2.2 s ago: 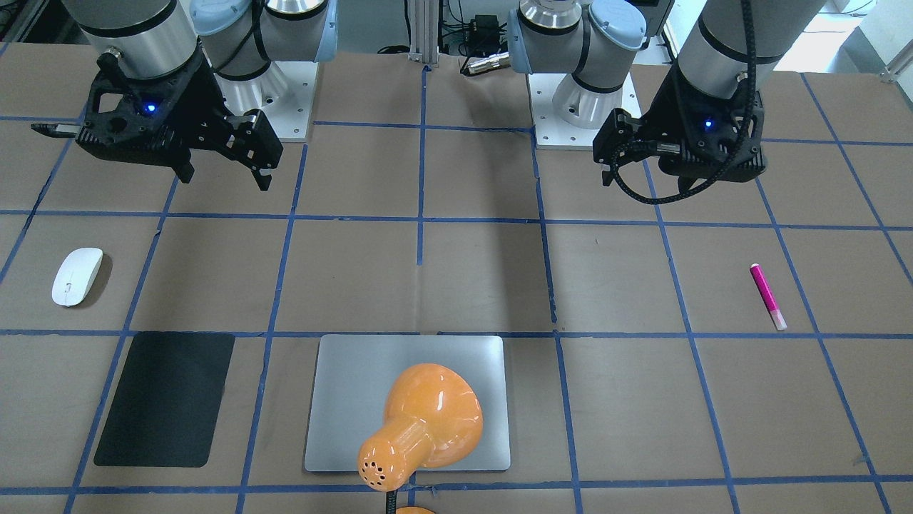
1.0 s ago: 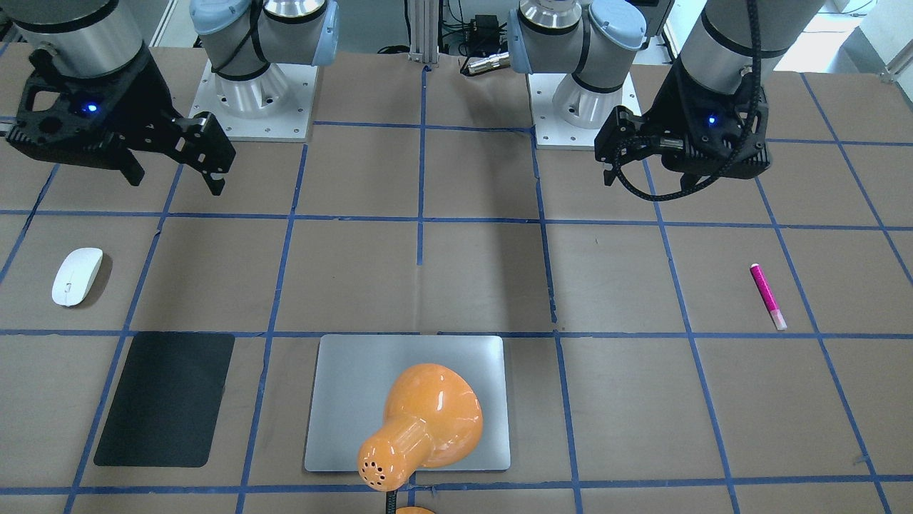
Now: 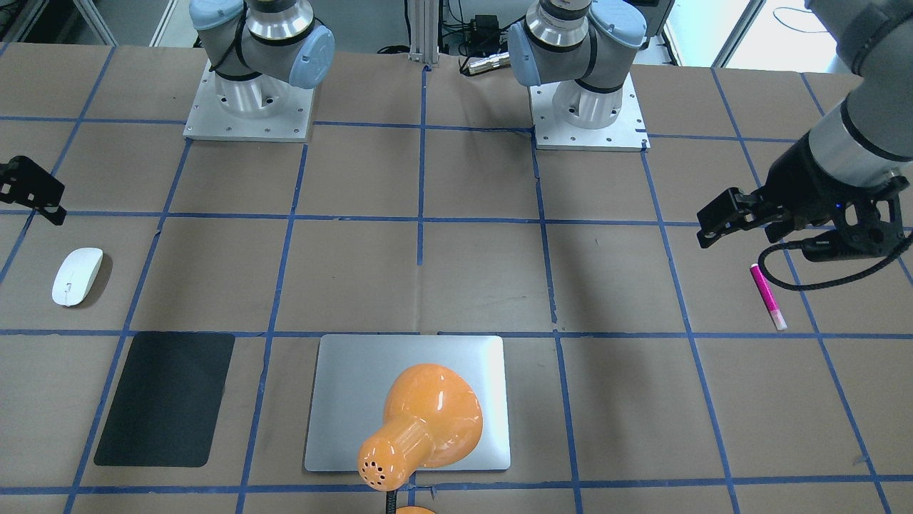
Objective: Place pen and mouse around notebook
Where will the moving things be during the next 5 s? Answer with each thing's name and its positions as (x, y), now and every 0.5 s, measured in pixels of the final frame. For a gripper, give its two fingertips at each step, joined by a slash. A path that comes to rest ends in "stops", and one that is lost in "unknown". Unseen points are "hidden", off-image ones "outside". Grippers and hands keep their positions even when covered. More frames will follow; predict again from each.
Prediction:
white computer mouse: (77, 276) (77, 276) (77, 276) (77, 276) (67, 279) (44, 288) (55, 310) (97, 344) (139, 378) (161, 397) (164, 399)
pink pen: (767, 296) (767, 296) (767, 296) (767, 296) (768, 296) (771, 297) (745, 297) (693, 298) (641, 299) (580, 293) (510, 280)
robot's left gripper: (766, 236)/(704, 241) (816, 258)/(772, 274) (809, 284)/(771, 296) (800, 300)/(764, 312) (782, 299)/(754, 308) (772, 303)/(761, 306) (773, 304)/(763, 307) (752, 307)/(741, 309) (667, 309)/(655, 311) (576, 303)/(566, 309) (483, 277)/(476, 287)
robot's right gripper: (60, 220)/outside (54, 251)/outside (95, 277)/(42, 281) (105, 282)/(54, 286) (101, 284)/(61, 287) (75, 289)/(38, 291) (61, 323)/(20, 325) (130, 405)/(90, 403) (177, 409)/(139, 406) (185, 406)/(136, 402) (170, 384)/(107, 380)

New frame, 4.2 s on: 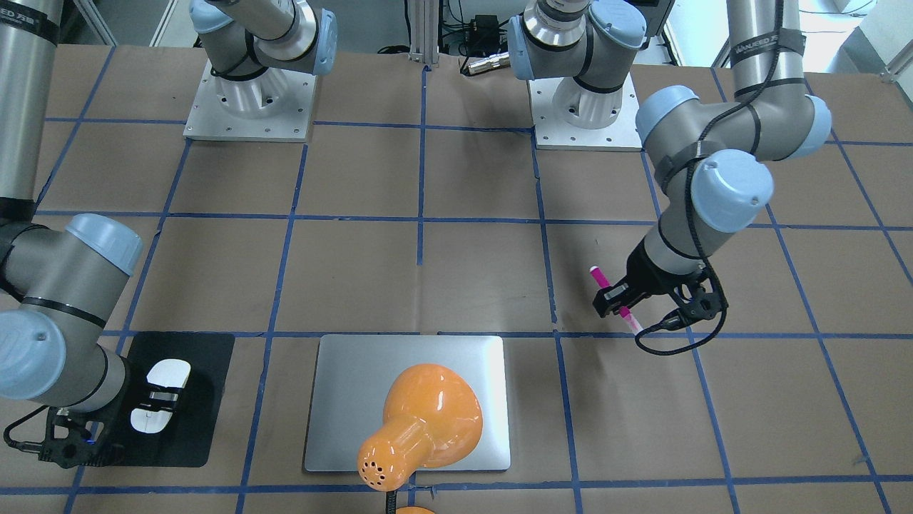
pink pen: (615, 300) (545, 287) (475, 274) (424, 265) stops
robot's left gripper: (621, 307)/(610, 312) (531, 293)/(522, 302) (449, 267)/(443, 277) (431, 265)/(428, 275) (430, 265)/(426, 276) (436, 254)/(424, 289) (509, 255)/(481, 291) (624, 206)/(572, 228) (677, 170)/(610, 166) (709, 163)/(641, 158) (711, 172)/(643, 172)
robot's right gripper: (182, 406)/(142, 402) (182, 404)/(122, 401) (178, 336)/(109, 332) (232, 212)/(161, 202) (262, 160)/(192, 153) (271, 157)/(201, 151) (272, 159)/(202, 153) (271, 159)/(201, 153) (272, 160)/(202, 154) (271, 161)/(201, 156) (263, 166)/(191, 163)

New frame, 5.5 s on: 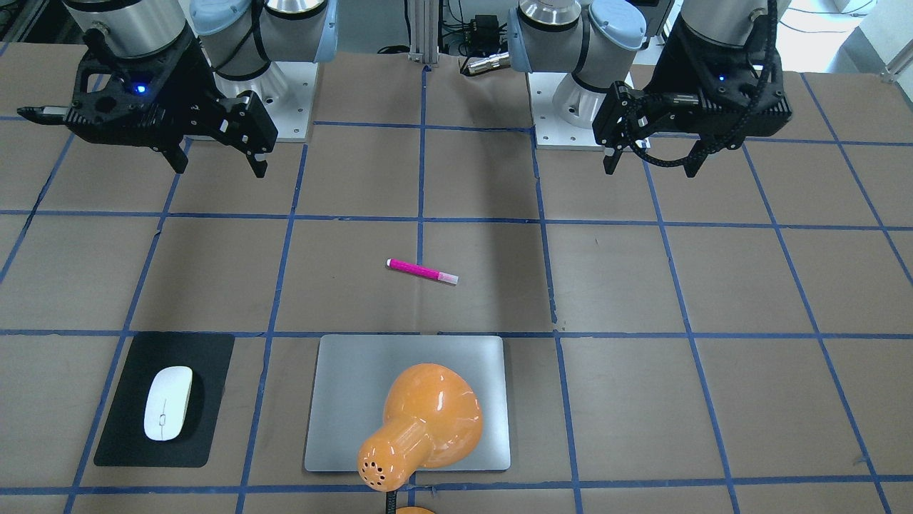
robot's left gripper: (684, 175)/(611, 172) (682, 204)/(610, 202) (689, 213)/(616, 213) (684, 213)/(612, 214) (674, 210)/(604, 210) (669, 185)/(599, 184) (664, 171)/(593, 167) (682, 172)/(610, 172) (686, 179)/(614, 180) stops

